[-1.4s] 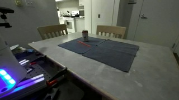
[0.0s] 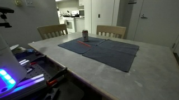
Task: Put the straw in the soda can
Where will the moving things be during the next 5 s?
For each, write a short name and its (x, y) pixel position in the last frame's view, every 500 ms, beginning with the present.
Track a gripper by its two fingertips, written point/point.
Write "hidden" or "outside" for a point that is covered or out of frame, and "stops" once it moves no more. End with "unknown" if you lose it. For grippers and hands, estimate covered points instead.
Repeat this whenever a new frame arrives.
gripper: outside outside/(89, 2) (101, 3)/(87, 6) (100, 10)/(88, 11) (99, 17)/(91, 18) (98, 22)/(91, 22) (94, 27)/(87, 25) (91, 34)/(84, 32) (88, 37)/(82, 35) (88, 37)/(82, 35) (88, 37)/(81, 37)

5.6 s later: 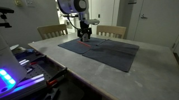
orange straw: (84, 44) (84, 44) (84, 44) (84, 44) (84, 44) (84, 44) (83, 44) (82, 44) (81, 44) (79, 42) (79, 39)
gripper: (89, 39)/(82, 41) (90, 41)/(86, 44) (90, 42)/(86, 45) (90, 43)/(85, 46) (90, 46)/(84, 47) (89, 46)/(85, 47) (88, 46)/(88, 47) (88, 47)/(88, 47) (88, 45)/(88, 46) (85, 42)/(84, 42) (86, 37)/(85, 37)

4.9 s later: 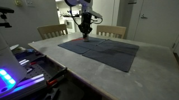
orange straw: (79, 39) (79, 38) (82, 35) (84, 30) (87, 23) (90, 17) (89, 17) (89, 20) (89, 23) stops
gripper: (86, 39)/(85, 38) (86, 37)/(85, 37) (89, 32)/(88, 32) (90, 24)/(90, 24) (91, 14)/(90, 14) (93, 7)/(92, 7) (92, 8)/(91, 9) (92, 12)/(91, 12) (91, 15)/(91, 15) (91, 16)/(91, 16) (91, 14)/(91, 15)

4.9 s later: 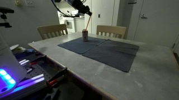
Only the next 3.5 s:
orange straw: (89, 22) (86, 21) (86, 23) (87, 25) (85, 28) (85, 30) stops
gripper: (91, 15)/(91, 15) (89, 13)/(88, 13) (88, 16)/(88, 16) (90, 17)/(89, 17) (91, 18)/(90, 18) (92, 16)/(89, 16) (90, 15)/(87, 14) (85, 15)/(83, 13)

